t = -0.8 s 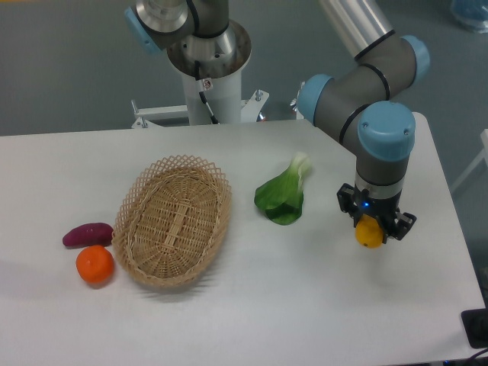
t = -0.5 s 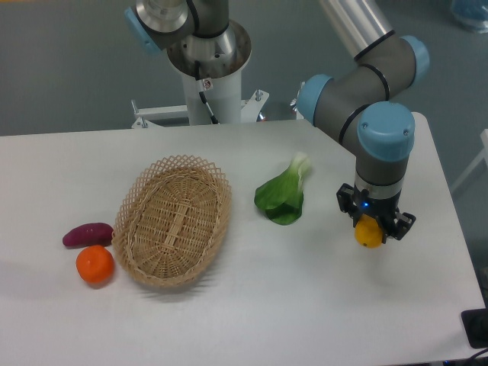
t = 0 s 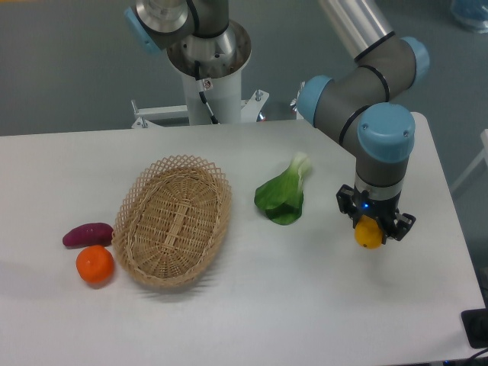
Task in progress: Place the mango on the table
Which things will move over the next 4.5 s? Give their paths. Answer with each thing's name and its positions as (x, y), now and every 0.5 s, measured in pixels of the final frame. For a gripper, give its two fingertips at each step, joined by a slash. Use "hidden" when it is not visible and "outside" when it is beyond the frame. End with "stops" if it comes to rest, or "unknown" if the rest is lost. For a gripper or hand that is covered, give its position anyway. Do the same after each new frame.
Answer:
yellow mango: (370, 230) (360, 226) (349, 234) (339, 245) (328, 256) stops
gripper: (379, 238)/(364, 230) (369, 231)/(355, 223) (353, 240)/(339, 234) (337, 254)/(323, 249) (340, 271)/(312, 263) (355, 274)/(313, 266) (365, 261)/(322, 251) (349, 223)/(311, 204) (353, 214)/(315, 196) (369, 218)/(332, 197)

